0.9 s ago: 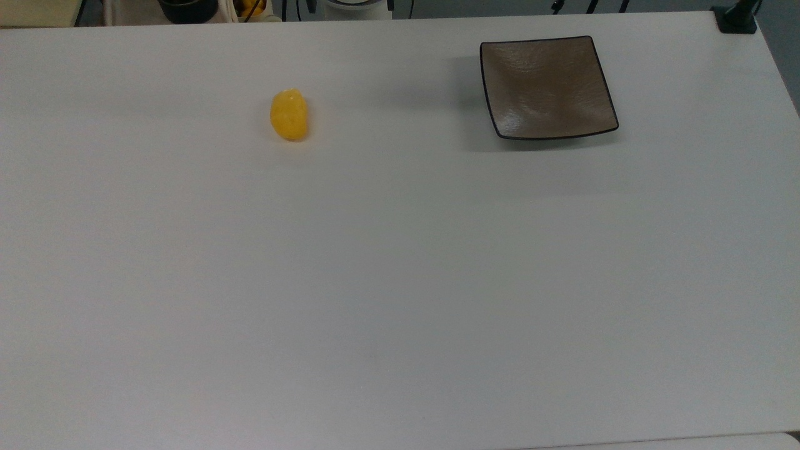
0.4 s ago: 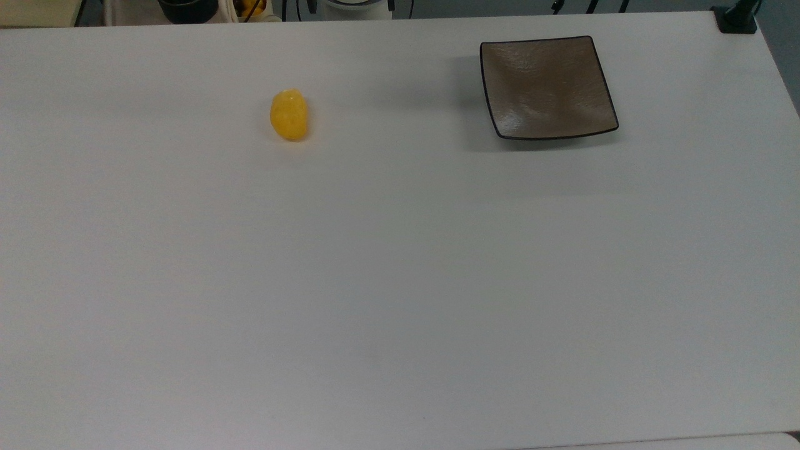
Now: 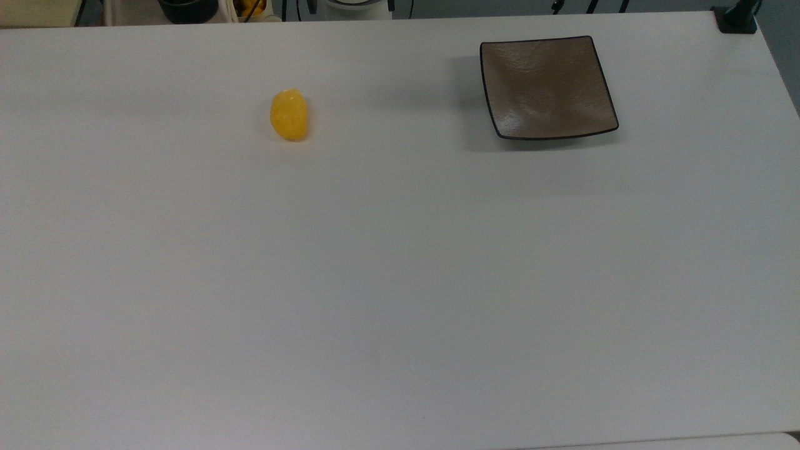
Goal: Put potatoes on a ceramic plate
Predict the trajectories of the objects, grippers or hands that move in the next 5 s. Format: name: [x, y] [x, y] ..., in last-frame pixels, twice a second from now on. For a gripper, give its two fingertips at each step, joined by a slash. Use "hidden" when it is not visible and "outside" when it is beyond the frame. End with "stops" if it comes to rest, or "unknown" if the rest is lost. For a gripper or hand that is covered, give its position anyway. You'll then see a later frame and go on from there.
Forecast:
gripper: [318, 4]/[389, 1] outside outside outside outside [259, 38]/[316, 35] [251, 69]/[306, 67] [256, 102]/[308, 101] [261, 119]/[311, 117] [265, 125]/[308, 121] [270, 125]/[303, 122]

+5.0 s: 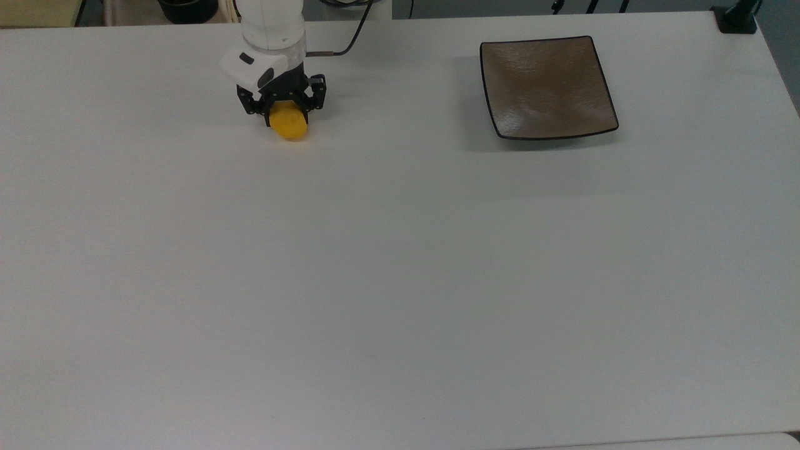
yellow potato: [289, 115] [284, 82] [291, 19] [376, 0] [495, 4] [568, 35] [566, 73] [554, 84] [549, 89] stops
gripper: [270, 125]/[303, 123] [266, 93]/[302, 90] [269, 22]/[312, 17] outside [473, 1]/outside [547, 44]/[587, 40] [546, 81]/[580, 77] [533, 95]/[565, 93] [527, 93]/[575, 90] [523, 55]/[580, 56] outside

